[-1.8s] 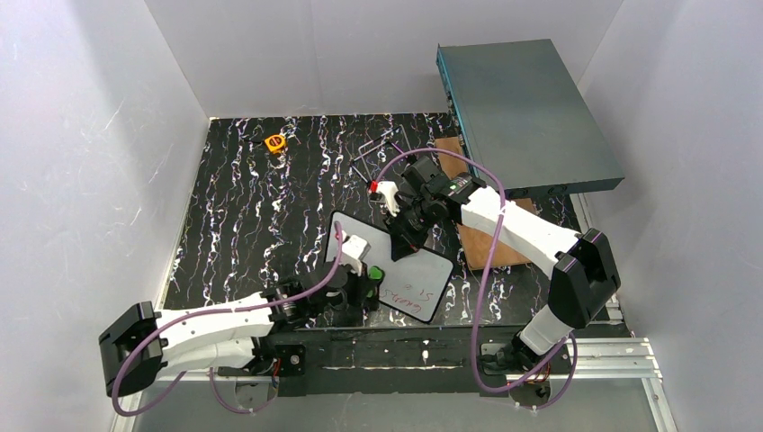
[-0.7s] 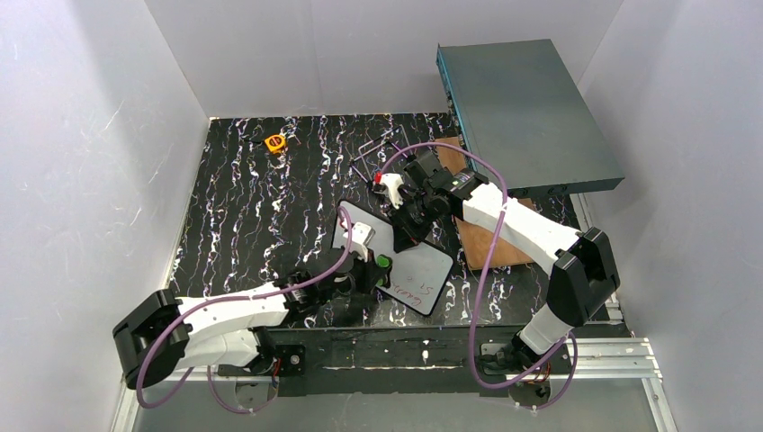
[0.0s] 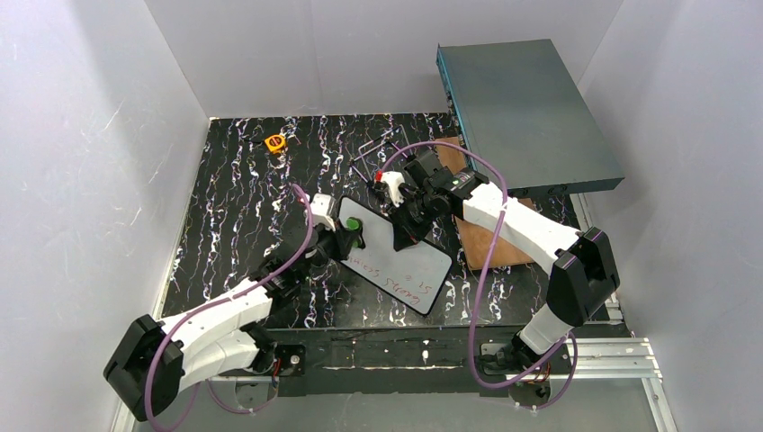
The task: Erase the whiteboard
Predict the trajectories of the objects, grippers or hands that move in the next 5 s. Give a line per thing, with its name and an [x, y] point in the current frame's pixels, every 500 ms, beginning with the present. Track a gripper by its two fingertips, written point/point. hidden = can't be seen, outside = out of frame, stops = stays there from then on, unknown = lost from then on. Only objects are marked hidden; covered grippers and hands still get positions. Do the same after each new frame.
green and black eraser: [354, 233] [386, 267] [392, 285] [403, 297] [406, 294] [405, 286] [403, 278] [412, 289] [424, 306] [428, 309] [421, 309]
robot's left gripper: [356, 232]/[359, 233] [386, 265]/[389, 267] [383, 271]/[386, 273] [408, 295]/[410, 297] [391, 269]/[394, 271] [406, 288]/[408, 291] [410, 292]/[412, 294] [408, 278]/[410, 281] [421, 305]/[423, 308] [425, 300]/[426, 303] [424, 285]/[426, 288]

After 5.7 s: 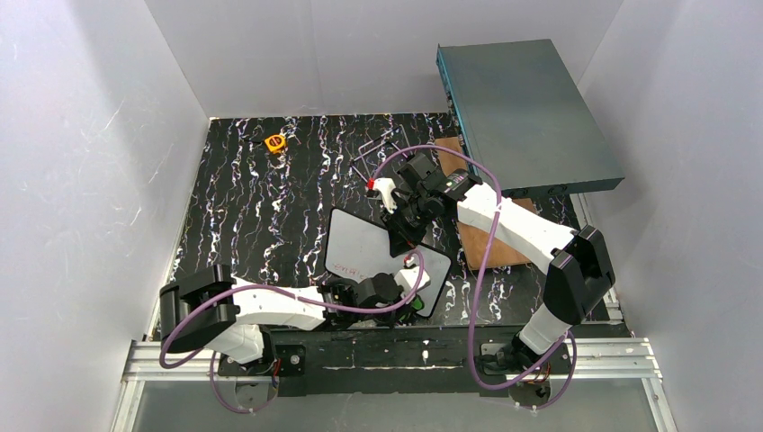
green and black eraser: [411, 308] [412, 308] [429, 292] [412, 297] [387, 273] [360, 259] [363, 262] [363, 264] [334, 258] [325, 264] [328, 273]
robot's left gripper: [409, 304]/[411, 307] [408, 302]/[410, 305] [428, 284]/[430, 288] [406, 301]/[408, 304] [381, 267]/[384, 269] [353, 256]/[356, 257] [338, 248]/[341, 248] [372, 264]/[375, 266] [336, 248]/[339, 248] [324, 255]/[327, 255] [323, 262]/[326, 262]

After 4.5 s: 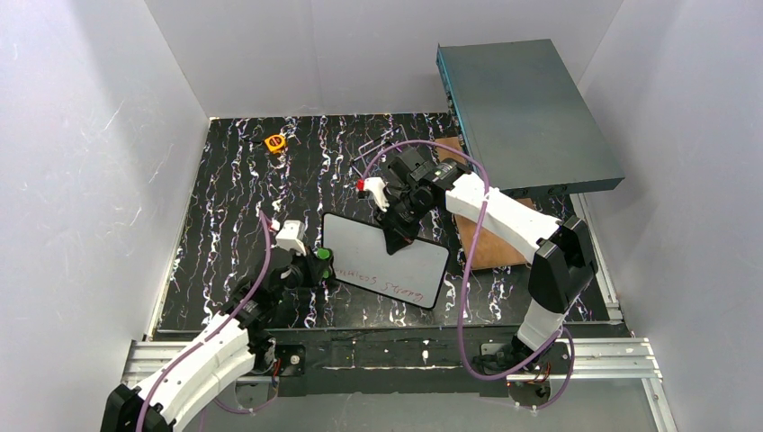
whiteboard with red writing: [385, 261] [383, 257] [383, 254] [383, 252] [384, 251] [381, 246] [381, 249] [383, 254] [380, 249] [382, 254] [383, 256]
green and black eraser: [325, 264] [328, 273] [329, 274] [330, 272] [330, 270] [327, 260] [324, 257] [328, 270] [325, 258] [327, 268] [334, 279]
robot's right gripper: [389, 251]/[389, 251] [386, 246]/[386, 246] [387, 243]/[388, 243] [386, 238]/[386, 238] [387, 241]/[387, 240] [383, 236]/[383, 236] [386, 242]/[386, 242] stops

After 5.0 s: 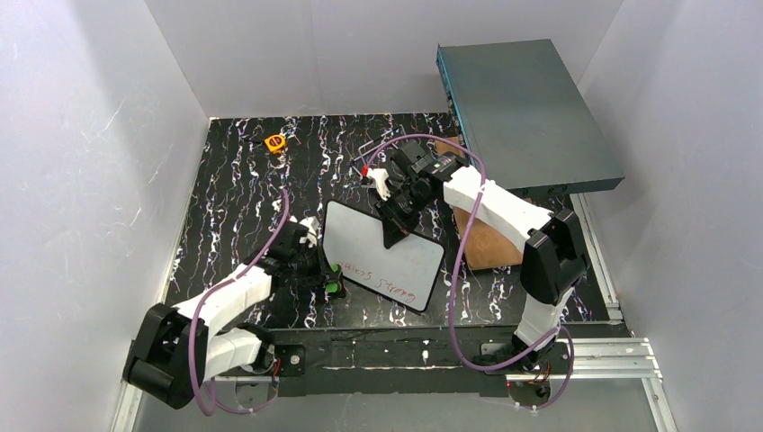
green and black eraser: [334, 279] [331, 270] [325, 266] [323, 268] [332, 275] [314, 267] [329, 274] [314, 274] [316, 276] [319, 277] [327, 280]
robot's left gripper: [334, 279]/[337, 278] [323, 261]/[326, 260] [338, 274]/[341, 274] [314, 265]/[317, 264] [334, 280]/[337, 279] [313, 268]/[316, 266] [332, 279]/[335, 278] [311, 273]/[313, 271] [325, 278]/[328, 277] [311, 275]/[314, 274] [318, 277]/[321, 276]

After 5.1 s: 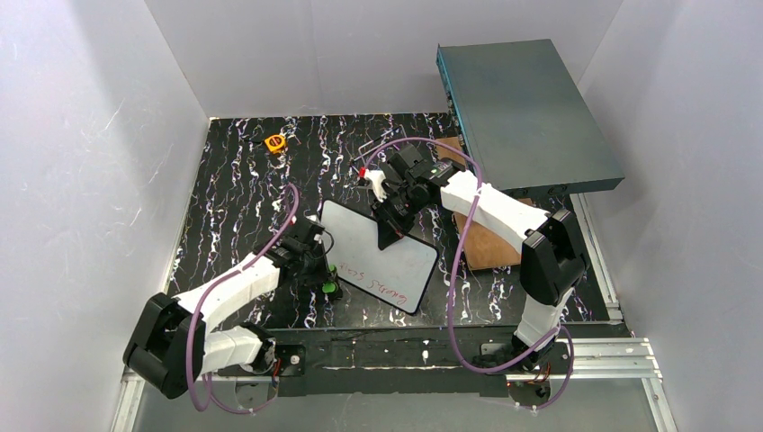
green and black eraser: [330, 280] [330, 269] [335, 273] [335, 276] [335, 278] [331, 276] [341, 278] [338, 271] [334, 268] [326, 263] [352, 281]
robot's left gripper: [329, 279]/[333, 278] [324, 262]/[327, 261] [342, 278]/[345, 278] [331, 269]/[334, 269] [338, 280]/[341, 280] [330, 272]/[333, 272] [339, 276]/[342, 276] [335, 271]/[338, 270] [341, 271]/[344, 272] [328, 260]/[331, 260] [357, 279]/[359, 280]

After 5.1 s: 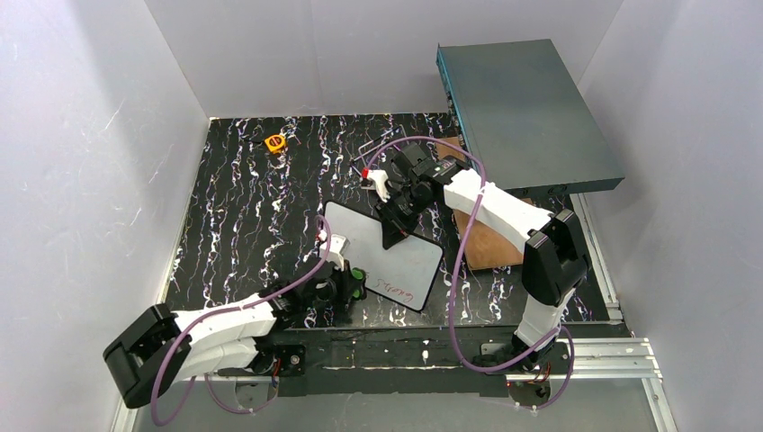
green and black eraser: [356, 284] [353, 277] [350, 270] [349, 267] [349, 264] [356, 272] [354, 271] [352, 270] [340, 260] [349, 269] [337, 258]
robot's left gripper: [357, 280]/[359, 281] [327, 258]/[330, 258] [358, 272]/[360, 273] [340, 257]/[343, 257] [357, 267]/[360, 268] [349, 262]/[352, 263] [354, 265]/[357, 266] [353, 269]/[357, 269] [342, 262]/[345, 262] [353, 271]/[356, 272] [341, 257]/[344, 257]

